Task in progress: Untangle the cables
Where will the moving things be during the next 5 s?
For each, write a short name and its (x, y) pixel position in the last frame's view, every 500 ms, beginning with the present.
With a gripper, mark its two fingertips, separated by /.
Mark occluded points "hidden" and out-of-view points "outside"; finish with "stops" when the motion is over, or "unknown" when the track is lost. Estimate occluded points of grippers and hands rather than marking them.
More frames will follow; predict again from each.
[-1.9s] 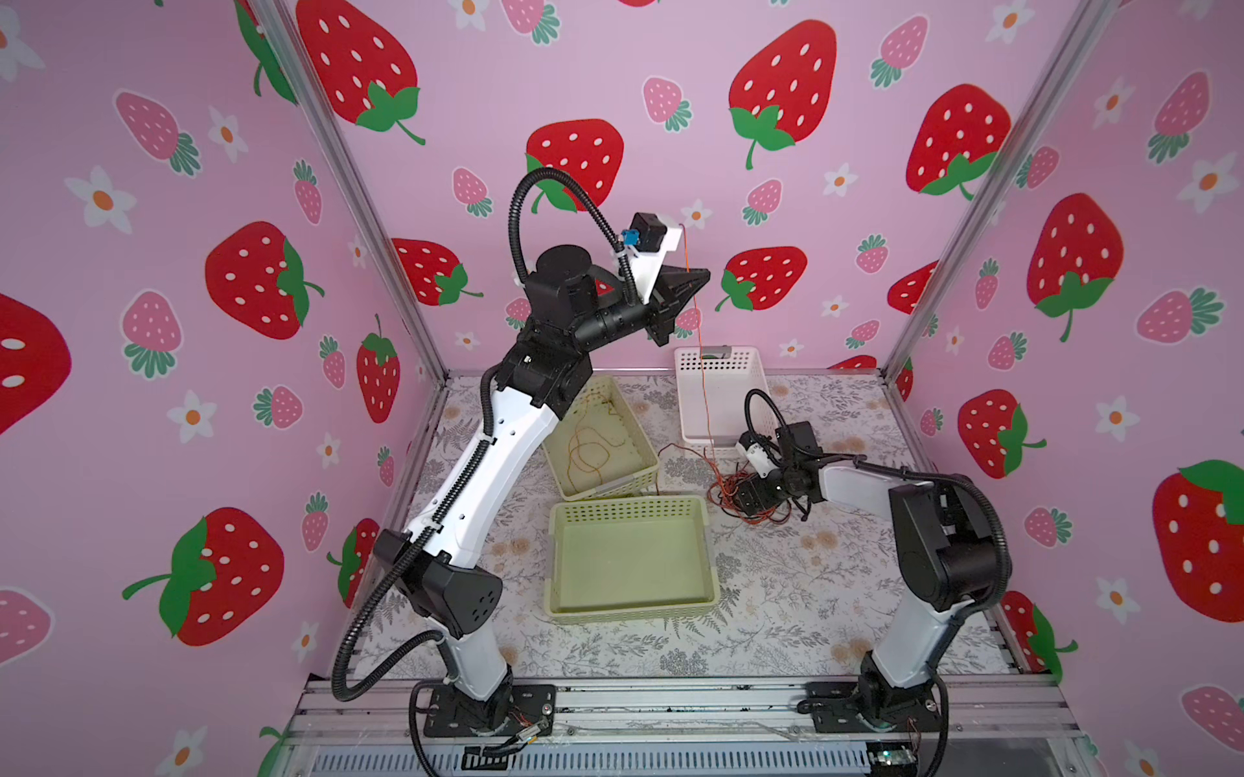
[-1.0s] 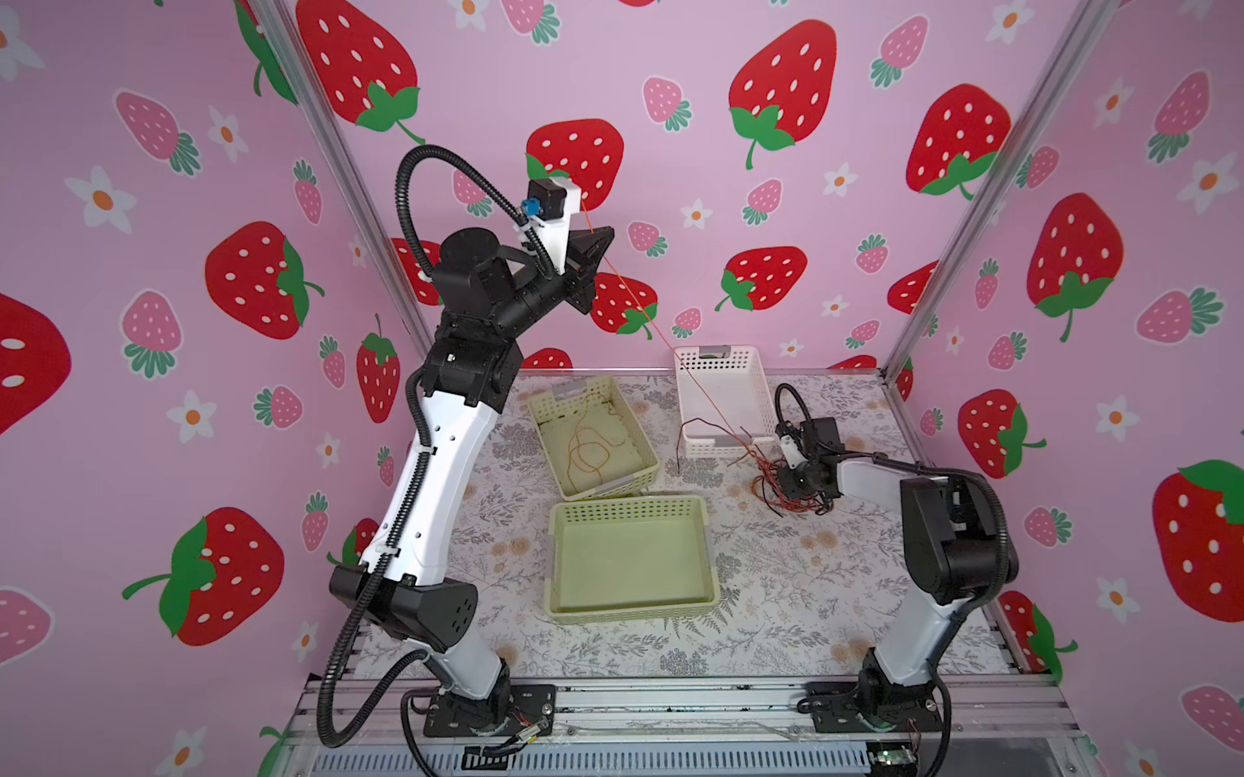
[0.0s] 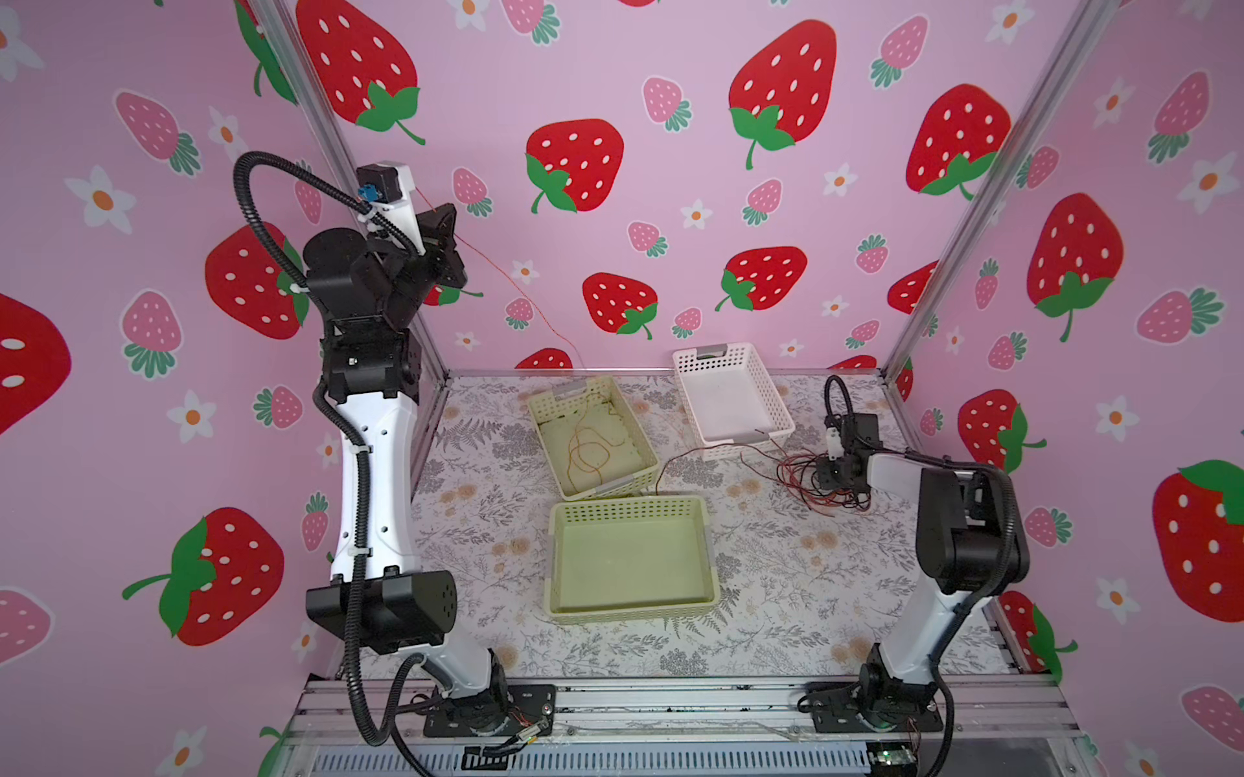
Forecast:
orange cable: (542, 336) (550, 346) (553, 346) (553, 351) (573, 396) (591, 441) (596, 448) stops
robot's left gripper: (453, 209)/(454, 209) (479, 217)/(480, 218) (496, 225)/(497, 225) (463, 215)/(464, 216) (532, 273)/(533, 274) (580, 367)/(581, 367) (571, 394)/(601, 406) (609, 397)/(628, 412) (615, 432)/(637, 450) (631, 431)/(632, 432) (600, 414)/(601, 414)
robot's right gripper: (834, 473)/(837, 473) (836, 472)/(839, 472) (826, 477)/(831, 476) (823, 478)/(830, 478) (814, 478)/(821, 478) stops

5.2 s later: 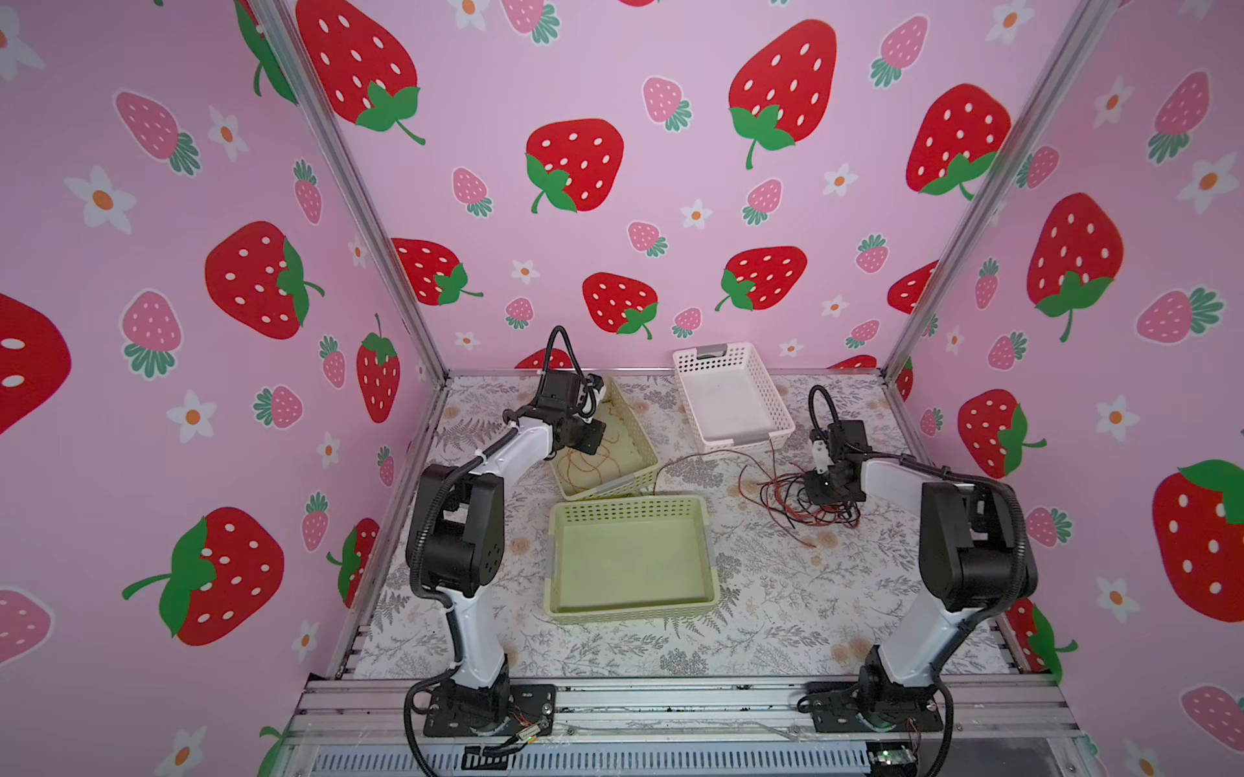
red cable: (760, 482) (760, 482) (760, 482) (760, 482) (766, 479) (772, 436) (775, 395) (777, 382) (774, 397) stops
red cable: (805, 499) (805, 499) (805, 499) (805, 499) (806, 498) (802, 476) (801, 460) stops
black and red cable bundle: (809, 501) (809, 501) (809, 501) (809, 501) (810, 500) (806, 481) (807, 469) stops
robot's left gripper: (594, 434)/(595, 434) (570, 440)/(570, 440) (570, 434)/(599, 438) (591, 406)/(623, 418) (608, 407)/(638, 423) (652, 395)/(680, 419) (734, 376)/(756, 408) (775, 397)/(791, 424) (785, 402)/(795, 418) (796, 406)/(798, 409) (795, 411)/(798, 416)
robot's right gripper: (810, 488)/(822, 487) (813, 481)/(837, 480) (777, 475)/(798, 471) (763, 478)/(780, 474) (769, 469)/(770, 469) (792, 386)/(793, 385) (801, 339)/(803, 338) (791, 340)/(792, 339) (782, 358)/(783, 357) stops

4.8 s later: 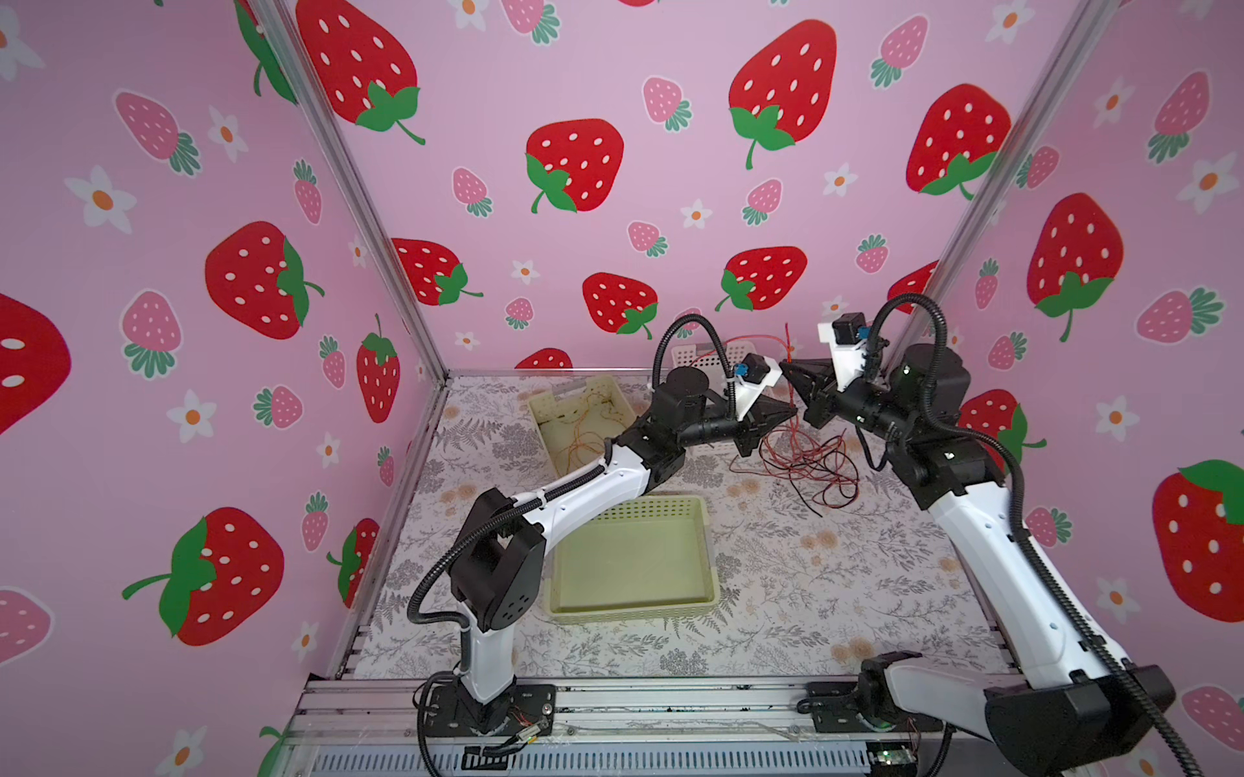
red cable: (772, 402) (772, 402) (764, 408) (748, 394) (746, 400) (744, 402) (721, 407) (670, 417) (638, 416) (630, 398) (713, 394)
red cable: (805, 458) (805, 458) (805, 458) (791, 435) (789, 439) (787, 435) (800, 425) (828, 405) (843, 403) (820, 416) (774, 383)
robot's left gripper: (796, 410)/(797, 412) (795, 418)/(796, 419) (789, 421)/(790, 422) (771, 400)/(772, 402) (771, 409)/(772, 410) (773, 419)/(773, 420) (735, 397)/(736, 398) (612, 365)/(613, 366) (557, 352)/(558, 353) (558, 331)/(559, 332) (710, 359)/(711, 360)
robot's right gripper: (779, 366)/(780, 366) (778, 364)/(779, 363) (777, 386)/(799, 371) (790, 433)/(802, 423) (776, 430)/(784, 419) (770, 425)/(772, 422) (812, 381)/(813, 381) (872, 355)/(873, 355) (889, 348)/(890, 348) (855, 377)/(856, 377) (787, 337)/(788, 337)

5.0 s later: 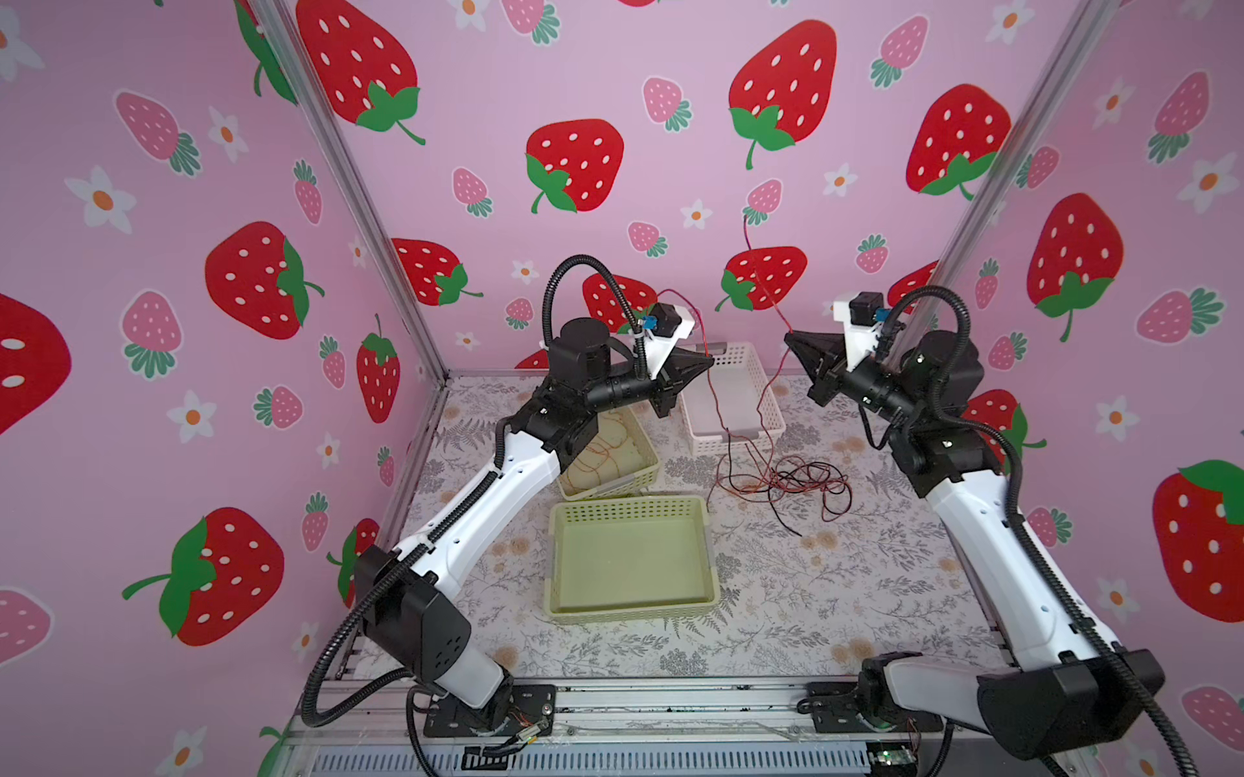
red cable: (713, 394) (655, 361) (626, 322) (593, 300) (626, 320) (637, 334) (644, 359) (640, 424) (636, 490) (650, 520) (649, 542)
red cable: (774, 383) (803, 462) (793, 474) stops
robot's left gripper: (710, 359)/(711, 360) (641, 282)/(642, 283) (571, 199)/(573, 200) (602, 201)/(604, 203) (660, 217)/(661, 219) (687, 233)/(688, 235) (657, 254)/(659, 256) (634, 328)/(636, 329) (637, 416)/(638, 417) (650, 462)/(651, 463) (639, 503)/(640, 503)
robot's right gripper: (787, 337)/(788, 337) (822, 443)/(822, 443) (823, 486)/(824, 486) (806, 431)/(837, 428) (687, 429)/(707, 408) (674, 389)/(689, 377) (679, 373)/(679, 373) (656, 402)/(657, 401) (647, 476)/(648, 475) (665, 506)/(676, 490) (689, 497)/(708, 478)

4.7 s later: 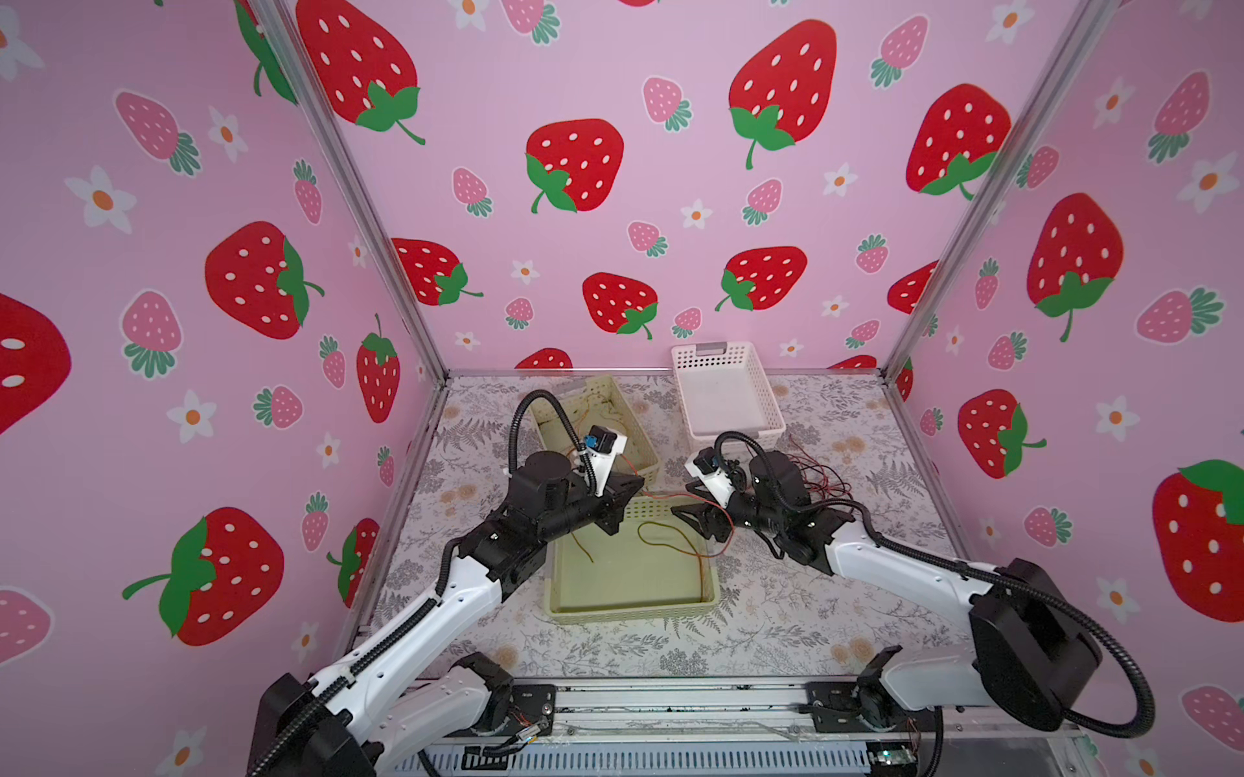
red cable: (655, 532) (644, 548) (638, 559) stops
red cable: (793, 476) (793, 476) (793, 476) (793, 476) (793, 476) (793, 476) (790, 458) (771, 364) (693, 368) (661, 419) (642, 475)
robot's left gripper: (641, 480)/(642, 481) (631, 510)/(633, 511) (630, 533)/(631, 534) (633, 549)/(647, 554) (625, 514)/(657, 532) (662, 463)/(692, 488) (632, 462)/(664, 484) (635, 481)/(665, 503) (600, 444)/(635, 463) (538, 438)/(577, 448) (541, 434)/(578, 444)
robot's right gripper: (670, 509)/(684, 490) (700, 483)/(721, 466) (728, 463)/(753, 452) (745, 461)/(771, 453) (778, 463)/(803, 460) (772, 483)/(795, 480) (784, 478)/(784, 478) (799, 370)/(800, 370) (732, 352)/(733, 351) (674, 425)/(674, 425) (666, 470)/(666, 470)

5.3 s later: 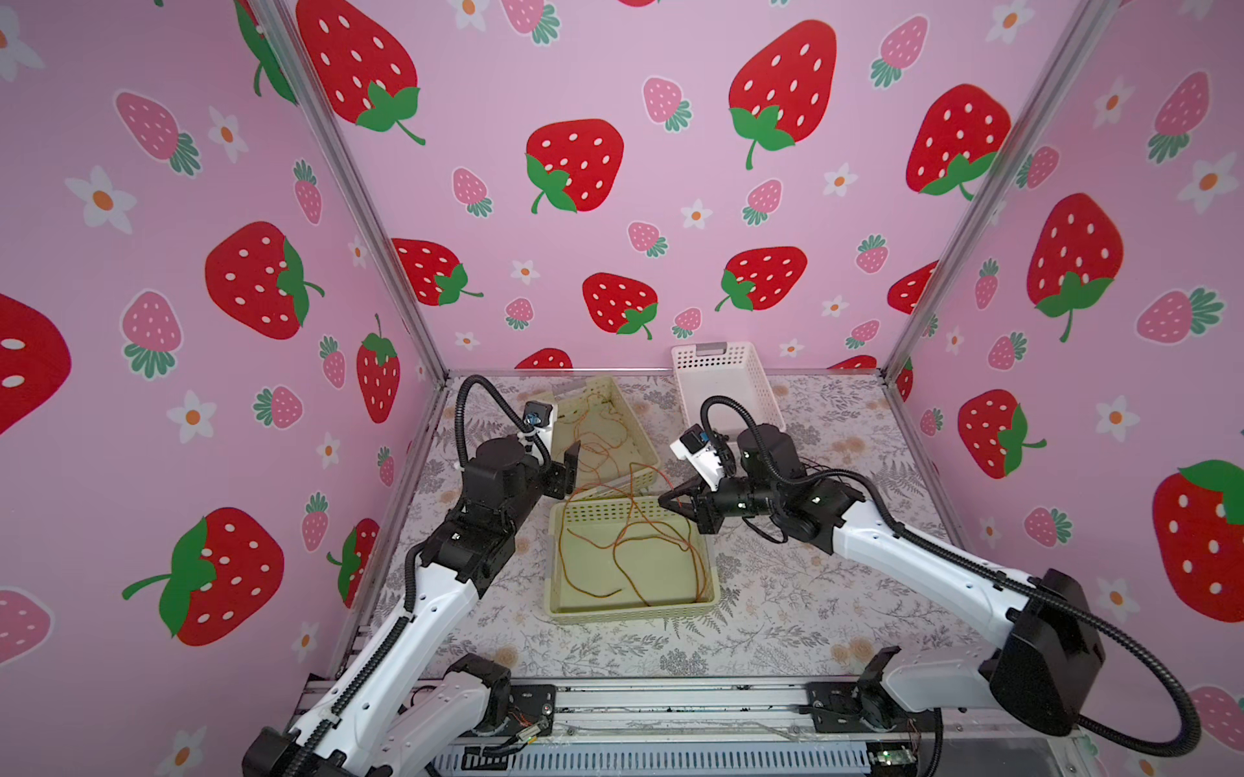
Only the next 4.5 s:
red cable: (634, 513) (626, 536) (626, 538) (626, 534) (626, 538) (631, 548) stops
robot's left gripper: (539, 434)/(577, 444) (544, 436)/(580, 447) (557, 449)/(594, 461) (572, 468)/(601, 480) (566, 457)/(597, 469) (563, 447)/(595, 458) (569, 450)/(600, 460) (571, 446)/(603, 458) (617, 433)/(646, 453) (632, 436)/(660, 457)
robot's right gripper: (657, 502)/(657, 502) (658, 538)/(658, 537) (654, 537)/(670, 517) (655, 522)/(670, 504) (644, 521)/(647, 517) (645, 545)/(646, 544) (654, 552)/(656, 546) (657, 527)/(671, 501) (748, 470)/(762, 463) (746, 468)/(758, 464)

